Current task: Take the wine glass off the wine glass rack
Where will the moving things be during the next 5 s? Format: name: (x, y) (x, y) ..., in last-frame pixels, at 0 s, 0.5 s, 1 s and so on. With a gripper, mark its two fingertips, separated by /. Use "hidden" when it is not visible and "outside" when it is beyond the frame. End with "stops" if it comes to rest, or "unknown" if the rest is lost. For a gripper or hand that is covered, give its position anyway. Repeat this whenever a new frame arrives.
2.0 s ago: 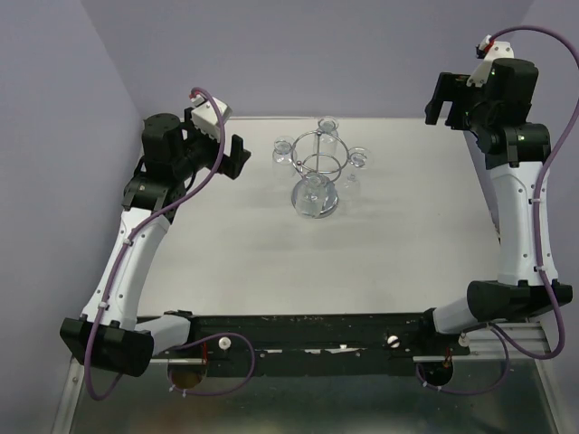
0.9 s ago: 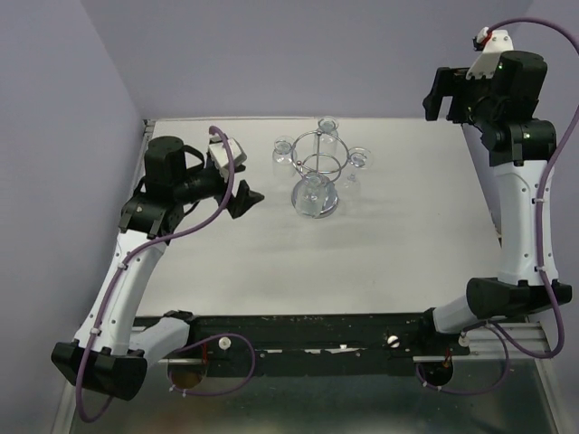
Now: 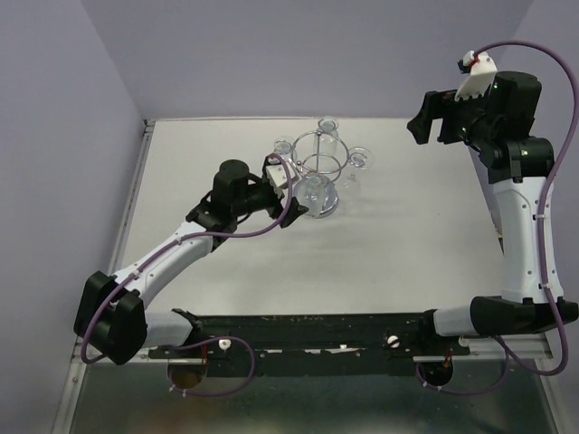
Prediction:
clear short-stemmed wine glass: (312, 193) (315, 193) (317, 193) (317, 193) (318, 193) (318, 192) (315, 188) (313, 190) (309, 194) (272, 196) (257, 200)
robot's left gripper: (294, 181)/(309, 208) (300, 179)/(315, 206) (306, 181)/(319, 207) (311, 186)/(321, 210) (314, 188)/(324, 213) (313, 189)/(323, 210) (311, 185)/(322, 206) (309, 187)/(320, 208) (305, 190)/(315, 212) (267, 193)/(281, 213) (254, 204)/(270, 210)
robot's right gripper: (410, 124)/(444, 117) (411, 128)/(445, 122) (408, 129)/(442, 123) (408, 129)/(442, 122) (408, 132)/(441, 125) (407, 132)/(441, 126) (407, 132)/(441, 126) (407, 132)/(441, 126) (407, 132)/(440, 126) (405, 143)/(437, 134) (383, 204)/(406, 180)

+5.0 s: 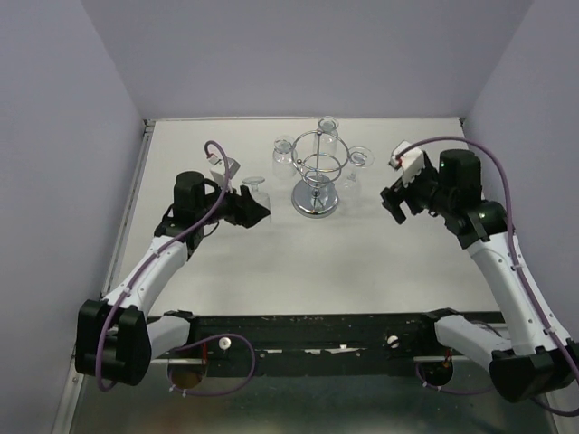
clear short-stemmed wine glass: (257, 200) (260, 218) (260, 226) (255, 233) (246, 234) (246, 237) (248, 238) (252, 240) (268, 246) (290, 244) (306, 255)
robot's left gripper: (254, 204)/(270, 211) (258, 224)/(271, 220) (263, 239)/(271, 229) (261, 244)/(268, 230) (254, 244)/(258, 226) (254, 244)/(257, 224) (255, 248)/(256, 223) (248, 251)/(249, 223) (239, 241)/(243, 214) (215, 211)/(232, 196) (201, 204)/(224, 205)
robot's right gripper: (384, 203)/(407, 179) (345, 256)/(350, 226) (291, 254)/(298, 227) (271, 245)/(284, 224) (266, 246)/(279, 226) (252, 236)/(264, 221) (256, 231)/(258, 227) (256, 230)/(257, 228) (271, 233)/(272, 231) (290, 230)/(290, 229) (306, 246)/(306, 244)

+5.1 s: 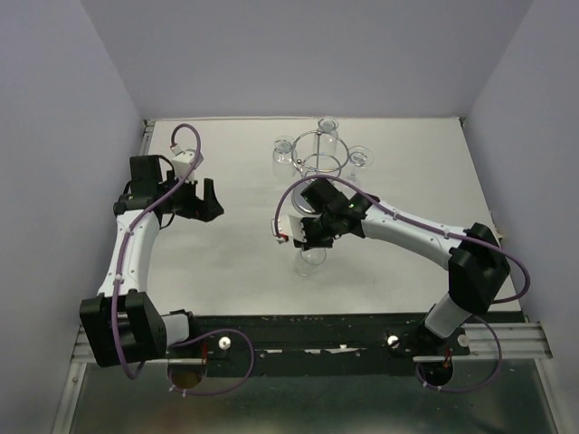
clear short-stemmed wine glass: (309, 259) (312, 259) (313, 259) (298, 254) (279, 248) (258, 235) (232, 194) (209, 163) (214, 171) stops
robot's left gripper: (200, 202)/(224, 210) (223, 206)/(241, 221) (281, 222)/(288, 239) (308, 241)/(313, 254) (305, 248)/(305, 248) (249, 224)/(249, 224) (226, 185)/(226, 185) (201, 152)/(201, 152) (205, 162)/(205, 162) (199, 163)/(215, 167) (206, 140)/(228, 156)
robot's right gripper: (307, 248)/(306, 245) (312, 246)/(309, 230) (370, 202)/(386, 181) (401, 198)/(421, 186) (401, 202)/(420, 190) (397, 202)/(416, 191) (395, 200)/(414, 189) (400, 203)/(420, 193) (396, 203)/(415, 193) (392, 207)/(413, 195) (384, 210)/(412, 196)

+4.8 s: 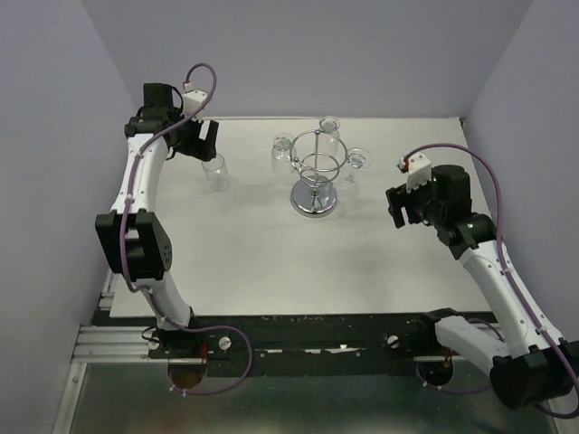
clear short-stemmed wine glass: (282, 154) (282, 154) (282, 154) (283, 153) (284, 152) (282, 150) (282, 148) (279, 147) (274, 143) (270, 141) (251, 137)
robot's left gripper: (190, 145)/(215, 155) (241, 154)/(256, 174) (270, 154)/(281, 177) (274, 146)/(287, 168) (278, 143)/(291, 163) (281, 144)/(291, 161) (281, 143)/(292, 159) (277, 144)/(288, 160) (274, 141)/(286, 156) (267, 138)/(280, 152) (249, 138)/(265, 151)
robot's right gripper: (389, 209)/(415, 196) (379, 206)/(407, 192) (380, 205)/(408, 190) (390, 212)/(417, 195) (400, 220)/(428, 203) (401, 221)/(429, 204) (400, 225)/(428, 209) (401, 227)/(429, 212) (401, 228)/(429, 212) (399, 228)/(427, 213) (397, 203)/(424, 187)

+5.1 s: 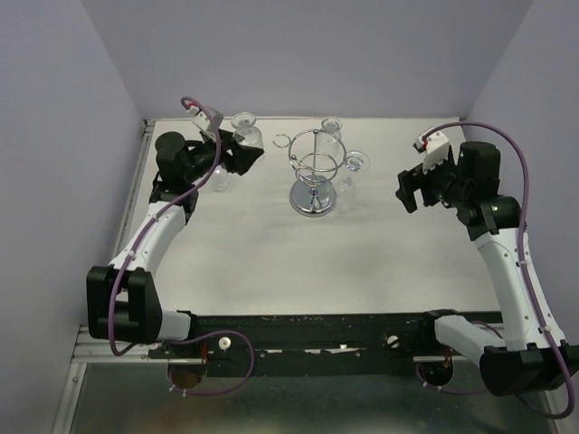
clear short-stemmed wine glass: (247, 137) (263, 168) (272, 215) (264, 249) (260, 252) (260, 256) (269, 250) (292, 239) (309, 265) (310, 269) (304, 263)
robot's left gripper: (247, 137)/(263, 149) (270, 170)/(278, 179) (272, 227)/(280, 222) (267, 258)/(273, 242) (266, 265)/(272, 243) (267, 266)/(272, 242) (265, 271)/(271, 240) (259, 266)/(266, 236) (251, 255)/(262, 231) (221, 230)/(244, 234) (216, 220)/(241, 233)
robot's right gripper: (398, 192)/(425, 175) (350, 170)/(370, 140) (311, 227)/(319, 196) (290, 267)/(294, 243) (276, 268)/(282, 250) (271, 254)/(278, 244) (274, 245)/(274, 245) (297, 226)/(297, 226) (321, 257)/(321, 257) (314, 255)/(314, 253) (305, 253)/(306, 240)

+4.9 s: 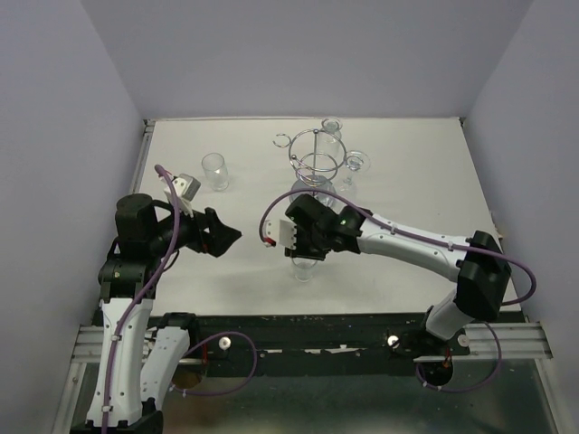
clear short-stemmed wine glass: (304, 263) (304, 263) (304, 263) (304, 263) (304, 263) (303, 263) (270, 248) (217, 223) (172, 173) (178, 168) (189, 172)
robot's left gripper: (217, 220)/(241, 231) (230, 218)/(247, 242) (284, 230)/(288, 246) (299, 230)/(303, 242) (303, 242)/(306, 250) (303, 248)/(303, 250) (285, 243)/(285, 243) (214, 212)/(214, 212) (163, 164)/(163, 164) (168, 153)/(168, 153) (180, 164)/(180, 164)
robot's right gripper: (306, 255)/(307, 243) (325, 226)/(333, 204) (398, 195)/(425, 178) (401, 190)/(430, 173) (396, 193)/(425, 177) (395, 194)/(423, 179) (394, 192)/(422, 177) (393, 183)/(422, 167) (397, 179)/(426, 164) (410, 176)/(441, 163) (408, 178)/(439, 166)

